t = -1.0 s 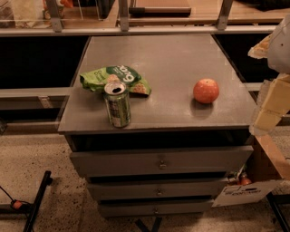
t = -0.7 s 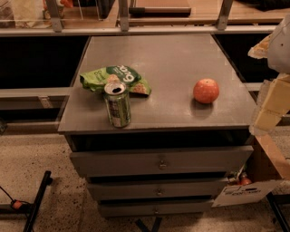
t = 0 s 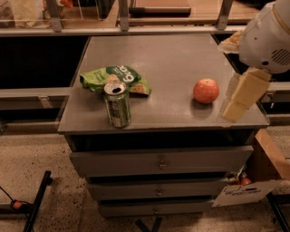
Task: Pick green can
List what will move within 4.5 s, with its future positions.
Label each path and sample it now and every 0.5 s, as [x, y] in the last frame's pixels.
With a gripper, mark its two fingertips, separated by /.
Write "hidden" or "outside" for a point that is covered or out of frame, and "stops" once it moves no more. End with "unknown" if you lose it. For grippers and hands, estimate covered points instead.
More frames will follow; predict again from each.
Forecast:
green can: [118, 105] [118, 105] [118, 105] [118, 105] [118, 105] [118, 105] [118, 105] [118, 104] [119, 104] [124, 94]
robot gripper: [224, 122]/[218, 48] [191, 115]/[190, 41] [177, 118]/[175, 50] [155, 122]/[154, 60] [130, 126]/[132, 66] [121, 127]/[125, 70] [112, 129]/[117, 73] [108, 121]/[115, 79] [105, 112]/[112, 85] [110, 100]/[117, 75]

